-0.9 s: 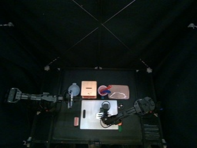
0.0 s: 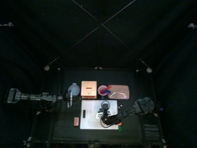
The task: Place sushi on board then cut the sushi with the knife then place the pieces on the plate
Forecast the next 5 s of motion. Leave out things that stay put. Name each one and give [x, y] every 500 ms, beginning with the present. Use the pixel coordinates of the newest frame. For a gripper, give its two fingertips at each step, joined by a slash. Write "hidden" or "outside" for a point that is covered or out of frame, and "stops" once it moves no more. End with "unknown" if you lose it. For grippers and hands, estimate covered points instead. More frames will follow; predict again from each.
robot's left gripper: [80, 98]/[80, 98] [80, 98]/[80, 98] [80, 97]/[80, 97] [80, 95]/[80, 95] [80, 94]/[80, 94] stops
robot's right gripper: [98, 112]/[105, 112] [100, 110]/[106, 108] [105, 105]/[110, 102] [112, 95]/[116, 91] [113, 88]/[117, 84] [114, 84]/[118, 79] [111, 83]/[114, 79] [108, 82]/[111, 79] [107, 85]/[110, 82] [107, 87]/[110, 84] [107, 88]/[109, 85]

